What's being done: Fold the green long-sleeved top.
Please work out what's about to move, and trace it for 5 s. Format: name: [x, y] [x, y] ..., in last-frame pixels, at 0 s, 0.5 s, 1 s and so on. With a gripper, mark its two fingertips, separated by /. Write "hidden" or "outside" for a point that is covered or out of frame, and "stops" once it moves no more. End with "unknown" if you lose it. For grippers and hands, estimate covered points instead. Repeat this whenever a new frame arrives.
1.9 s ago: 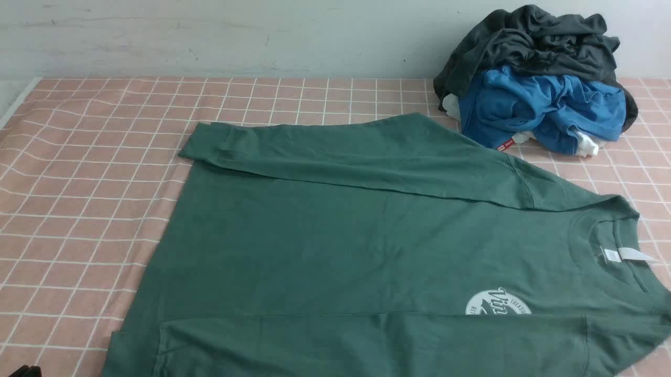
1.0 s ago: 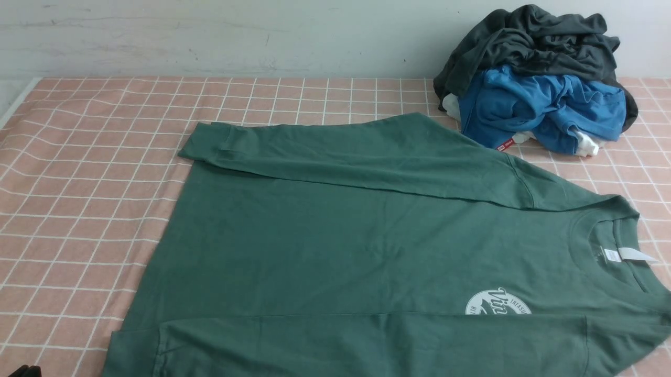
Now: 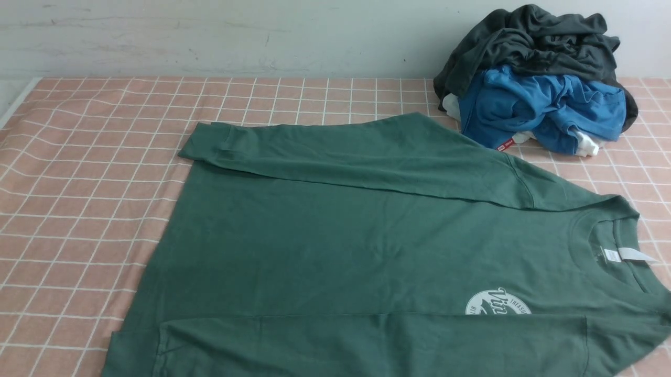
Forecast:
robot's left gripper: outside [93, 324]/[101, 324] [112, 353]/[145, 352] [105, 346]/[134, 343] [150, 297]/[150, 297] [161, 154]/[162, 154] [170, 127]/[199, 130] [183, 149]/[195, 149] [160, 110]/[160, 110] [171, 144]/[193, 144] [177, 140]/[177, 140]
robot's right gripper: outside outside [592, 307]/[592, 307] [582, 308]/[582, 308] [582, 308]/[582, 308] [583, 304]/[583, 304] [582, 302]/[582, 302] [574, 312]/[574, 312] [569, 321]/[569, 321] [569, 316]/[569, 316] [569, 316]/[569, 316]

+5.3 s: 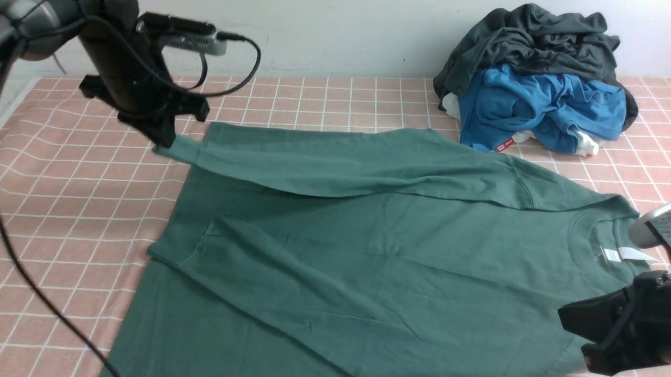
green long-sleeved top: [380, 263] [380, 265] [380, 265] [380, 265] [384, 261] [389, 254] [390, 247] [392, 239] [387, 202] [397, 193] [398, 194]
robot's left gripper: [160, 145]/[161, 145] [145, 254]/[155, 257] [134, 351]/outside outside [149, 321]/[149, 322] [149, 314]/[150, 315] [148, 321]/[149, 322] [138, 284]/[138, 284] [199, 117]/[200, 117] [201, 93]/[231, 101] [203, 71]/[209, 73]
robot's right gripper: [568, 317]/[568, 317] [560, 318]/[560, 318] [541, 337]/[541, 337] [538, 337]/[538, 337] [566, 317]/[567, 316] [596, 372]/[592, 334] [587, 363]/[585, 351] [611, 326]/[611, 325] [560, 144]/[560, 144] [545, 133]/[558, 128] [418, 185]/[418, 185]

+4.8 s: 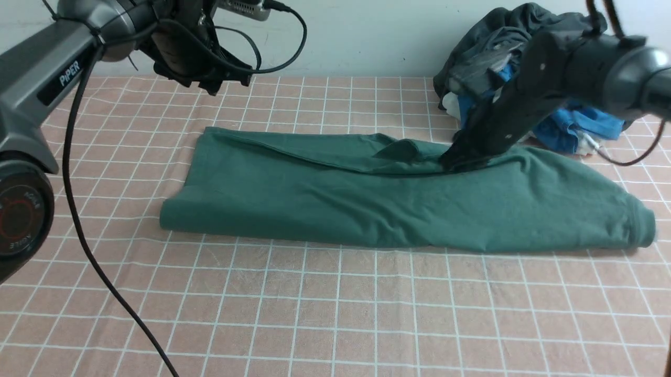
green long-sleeved top: [398, 194] [398, 194] [398, 194] [406, 192] [442, 181] [395, 183] [356, 192] stops
robot's left gripper: [191, 79]/[212, 86] [187, 41]/[188, 41] [20, 286]/[21, 286] [62, 292]/[63, 292] [72, 304]/[72, 304] [81, 313]/[82, 313] [72, 326]/[73, 326] [49, 284]/[50, 284] outside outside outside
robot's right gripper: [457, 168]/[462, 165] [440, 119]/[441, 118] [586, 127]/[599, 127] [606, 229]/[641, 236] outside [376, 102]/[378, 102] [246, 130]/[272, 130] [280, 208]/[282, 208] [338, 148]/[339, 148] [356, 118]/[356, 118] [547, 53]/[547, 53]

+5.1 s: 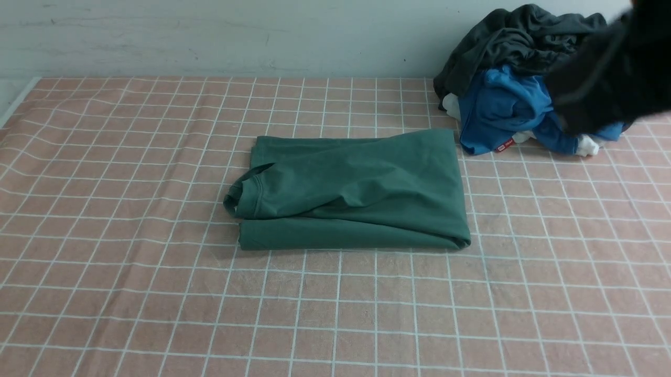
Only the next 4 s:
robot's right gripper: [563, 87]/[563, 87] [559, 289]/[559, 288] [585, 357]/[585, 357] outside stops

